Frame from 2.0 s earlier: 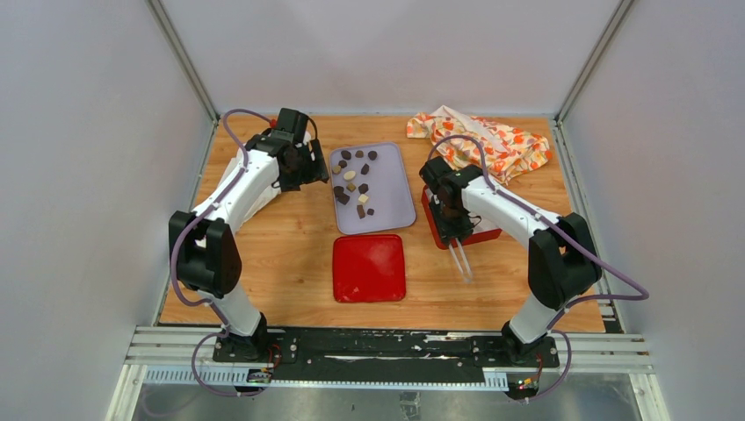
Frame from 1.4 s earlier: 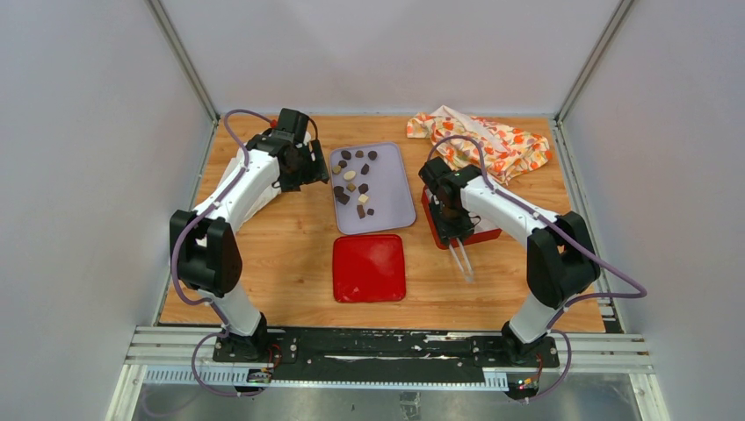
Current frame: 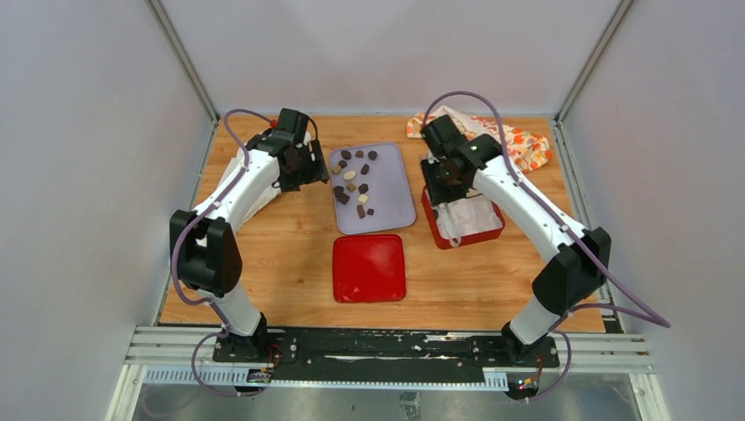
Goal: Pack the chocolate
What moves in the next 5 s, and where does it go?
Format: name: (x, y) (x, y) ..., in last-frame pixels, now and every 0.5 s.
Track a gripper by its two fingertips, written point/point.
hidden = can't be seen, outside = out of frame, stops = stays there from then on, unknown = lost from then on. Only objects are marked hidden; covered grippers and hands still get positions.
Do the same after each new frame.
metal tongs: (446, 214) (414, 236) (403, 240) (401, 238) (410, 236) (426, 233) (446, 234) (474, 248) (476, 248) (473, 243) (451, 226)
robot's right gripper: (434, 204)/(445, 201) (399, 242)/(409, 235) (395, 242)/(406, 235) (393, 239)/(403, 233) (393, 237)/(401, 232) (401, 230)/(409, 225) (446, 226)/(456, 223) (471, 243)/(481, 242) (470, 243)/(479, 242) (471, 243)/(479, 242) (442, 212)/(449, 211)

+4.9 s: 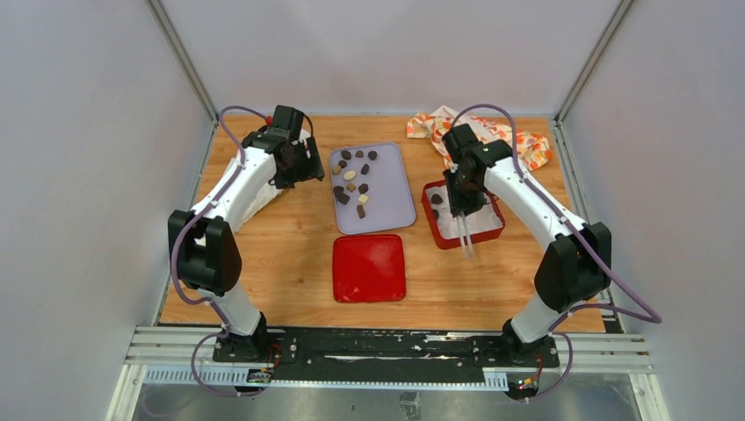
metal tongs: (462, 224) (405, 234) (395, 238) (390, 242) (388, 241) (393, 240) (434, 244) (475, 248) (492, 249) stops
robot's right gripper: (454, 216)/(462, 215) (396, 229)/(402, 227) (384, 238)/(391, 235) (381, 245)/(390, 240) (378, 242)/(389, 237) (378, 240)/(387, 236) (390, 238)/(398, 233) (470, 231)/(480, 230) (487, 243)/(498, 243) stops

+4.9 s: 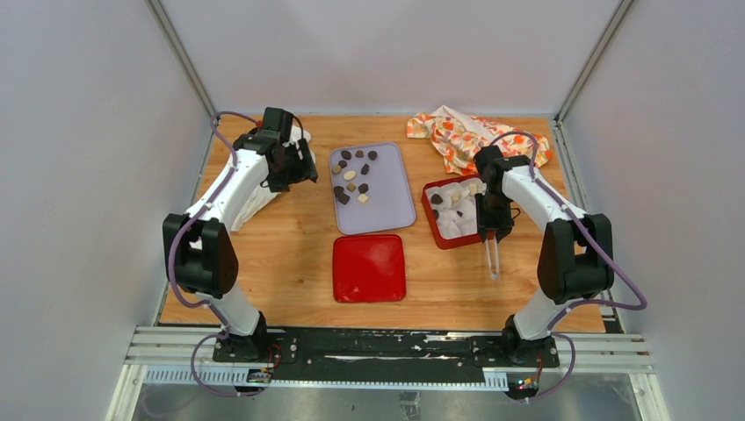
metal tongs: (491, 244) (491, 244) (481, 231) (429, 230) (401, 234) (396, 233) (390, 225) (390, 226) (425, 232) (459, 249) (471, 268)
robot's right gripper: (486, 240)/(497, 240) (485, 240)/(498, 240) (479, 223)/(490, 223) (412, 220)/(419, 217) (394, 237)/(402, 233) (387, 234)/(396, 229) (382, 227)/(393, 220) (382, 226)/(391, 220) (397, 222)/(406, 216) (452, 243)/(464, 239) (462, 262)/(474, 258)

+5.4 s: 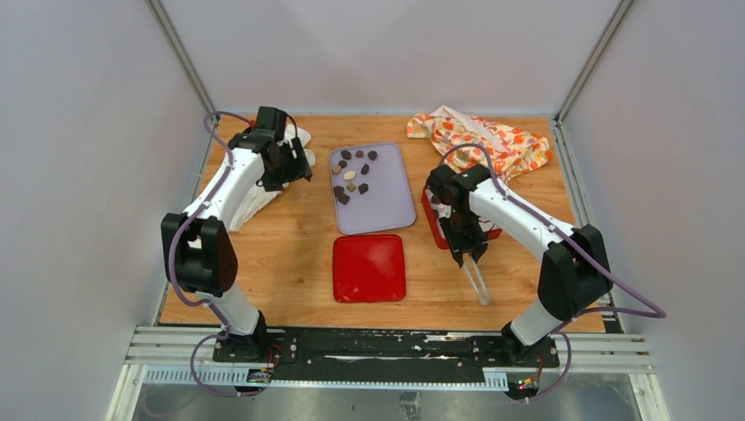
metal tongs: (471, 270) (469, 269) (468, 269) (467, 267) (468, 266) (464, 245) (436, 221) (406, 216) (394, 220) (390, 219) (389, 215)
robot's right gripper: (463, 264)/(474, 261) (459, 265)/(471, 262) (459, 264)/(471, 261) (458, 263)/(470, 260) (459, 262)/(472, 258) (458, 244)/(469, 240) (430, 205)/(438, 202) (393, 214)/(401, 210) (384, 222)/(394, 216) (380, 221)/(391, 215) (379, 216)/(392, 209)

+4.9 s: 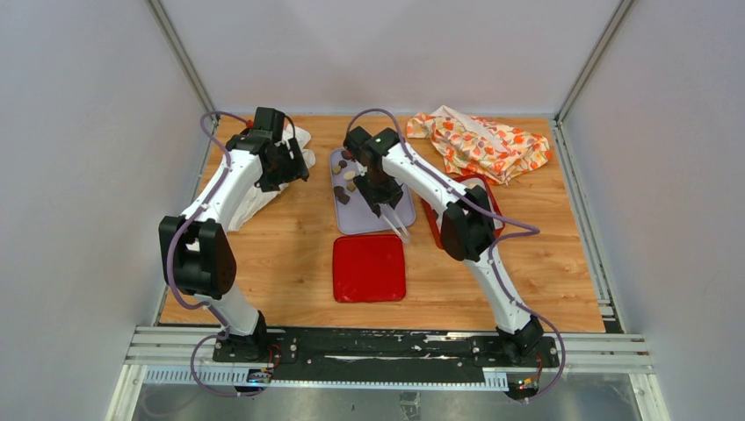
metal tongs: (389, 215) (388, 216) (388, 217) (388, 217) (419, 213) (481, 260) (485, 266) (484, 268) (484, 268) (484, 269) (479, 249)
robot's right gripper: (379, 216)/(392, 209) (379, 218)/(391, 211) (377, 217)/(389, 211) (380, 217)/(388, 213) (403, 207)/(412, 203) (477, 253)/(488, 252) (478, 261)/(489, 260) (477, 260)/(488, 260) (476, 261)/(489, 260) (475, 262)/(490, 261) (476, 254)/(487, 253)

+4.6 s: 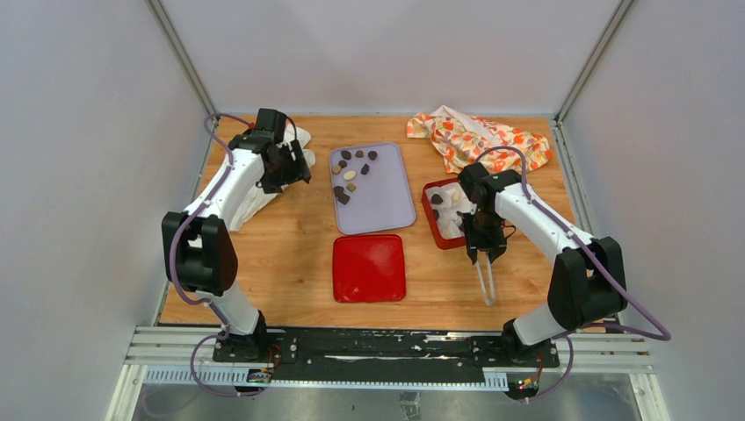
metal tongs: (484, 269) (478, 245) (431, 220) (398, 225) (381, 228) (375, 229) (373, 228) (372, 227) (387, 226) (447, 231) (501, 258)
robot's left gripper: (282, 190)/(306, 181) (283, 189)/(307, 180) (282, 189)/(306, 180) (279, 194)/(304, 185) (272, 200)/(297, 190) stops
robot's right gripper: (476, 262)/(490, 261) (474, 243)/(484, 243) (421, 215)/(428, 212) (378, 222)/(384, 219) (369, 230)/(376, 225) (365, 231)/(374, 225) (364, 228)/(375, 221) (364, 229)/(372, 223) (373, 229)/(382, 223) (442, 223)/(453, 220) (493, 250)/(506, 251)

